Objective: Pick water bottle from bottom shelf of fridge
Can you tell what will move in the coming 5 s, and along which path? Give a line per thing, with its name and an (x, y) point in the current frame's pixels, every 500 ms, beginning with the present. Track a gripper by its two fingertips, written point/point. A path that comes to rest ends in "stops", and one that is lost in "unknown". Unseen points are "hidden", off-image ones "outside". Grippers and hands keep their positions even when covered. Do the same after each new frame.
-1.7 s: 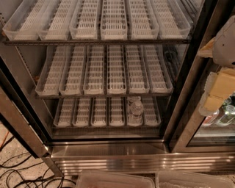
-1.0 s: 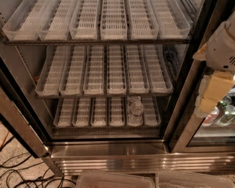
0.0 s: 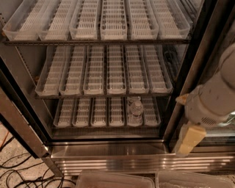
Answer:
robot gripper: (177, 100)/(179, 154) (172, 121)/(173, 177) (169, 132)/(168, 185) (165, 134)/(163, 184) (153, 124)/(150, 171) (144, 116)/(139, 162) (137, 116)/(131, 160) (135, 121)/(126, 164) (140, 132)/(124, 172) (140, 133)/(123, 171) (140, 134)/(121, 170)

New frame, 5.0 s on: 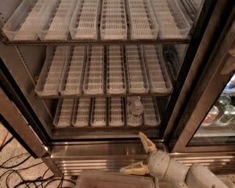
robot gripper: (140, 134)/(121, 170) (142, 130)/(118, 161) (146, 126)/(117, 152) (149, 127)/(119, 149) (148, 127)/(122, 145) (146, 129)/(127, 141) (144, 130)/(132, 138) (141, 131)/(135, 135) (145, 129)/(130, 138) (146, 127)/(128, 137) (147, 124)/(126, 135)

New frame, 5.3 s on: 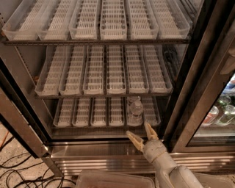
clear plastic water bottle: (136, 112) (136, 112) (136, 112) (136, 112) (136, 112) (136, 112) (135, 112) (136, 112) (137, 113) (133, 114) (130, 117)
robot gripper: (146, 123)/(128, 133) (142, 122)/(129, 128) (142, 120)/(129, 126) (143, 117)/(128, 124) (144, 114)/(126, 122) (143, 112)/(126, 119) (142, 111)/(128, 116) (143, 112)/(129, 117) (144, 113)/(130, 118) (140, 113)/(125, 119) (136, 114)/(122, 123)

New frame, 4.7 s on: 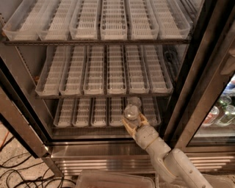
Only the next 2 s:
clear plastic water bottle: (132, 115) (129, 118) (126, 121) (126, 123) (127, 124)
robot gripper: (139, 113)/(123, 119) (135, 115)/(121, 124) (131, 117)/(119, 130) (130, 116)/(122, 133) (130, 115)/(125, 135)

